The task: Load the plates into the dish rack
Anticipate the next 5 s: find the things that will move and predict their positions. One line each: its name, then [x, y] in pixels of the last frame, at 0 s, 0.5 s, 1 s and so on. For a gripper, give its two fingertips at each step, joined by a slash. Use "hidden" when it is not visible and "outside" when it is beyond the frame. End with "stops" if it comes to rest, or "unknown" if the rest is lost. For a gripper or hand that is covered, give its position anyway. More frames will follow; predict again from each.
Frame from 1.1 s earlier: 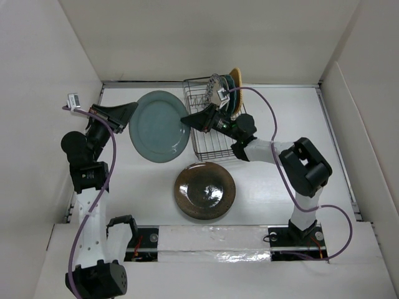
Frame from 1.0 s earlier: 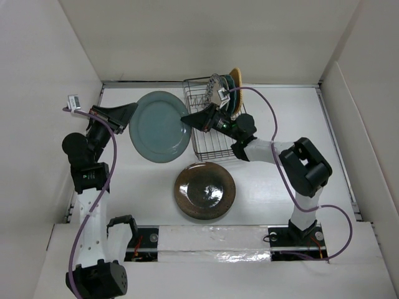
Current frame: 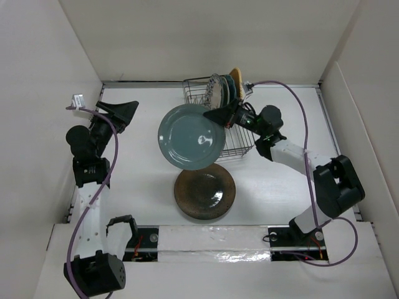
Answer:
large teal plate: [191, 137] [204, 109] [211, 88] [211, 91] [211, 88] [210, 94] [209, 98] stops
brown speckled plate: [204, 191] [204, 191] [204, 191] [204, 191] [204, 191] [204, 191] [204, 191] [204, 191] [211, 194] [218, 197] [217, 197]
robot's left gripper: [130, 107]/[136, 101] [138, 115]/[144, 111] [162, 134]/[163, 134] [161, 132]/[169, 132] [160, 133]/[168, 133] [160, 133]/[168, 133] [159, 137]/[171, 136] [173, 160]/[186, 160] [182, 177]/[193, 177] [199, 192]/[202, 192] [193, 183]/[196, 184]
robot's right gripper: [204, 112]/[204, 112] [218, 80]/[219, 80] [224, 57]/[224, 57] [218, 72]/[218, 72] [216, 63]/[217, 63] [215, 70]/[216, 70] [208, 82]/[213, 81] [211, 72]/[233, 70] [244, 85]/[265, 86] [247, 87]/[268, 89] [259, 101]/[271, 103]

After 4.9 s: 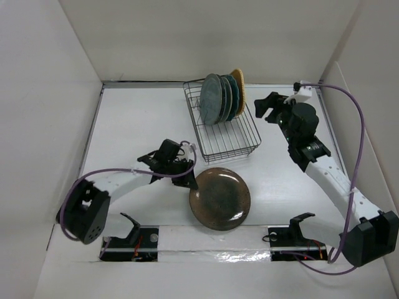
brown speckled plate: [220, 199] [199, 186] [206, 163] [204, 162] [201, 161] [206, 130] [211, 96] [205, 92] [208, 92] [204, 98] [202, 99]
robot's left gripper: [195, 186]/[198, 187] [179, 172]/[181, 173] [180, 152]/[183, 152] [181, 151]/[183, 151] [171, 138]/[183, 140] [145, 123]/[165, 123] [147, 128]/[167, 129] stops
robot's right gripper: [256, 100]/[272, 102] [247, 122]/[254, 121] [227, 164]/[237, 156] [218, 167]/[221, 163] [220, 164]/[220, 163] [224, 125]/[225, 125] [232, 87]/[234, 87] [217, 96]/[219, 95] [219, 95]/[221, 95] [213, 101]/[215, 101] [198, 99]/[219, 100]

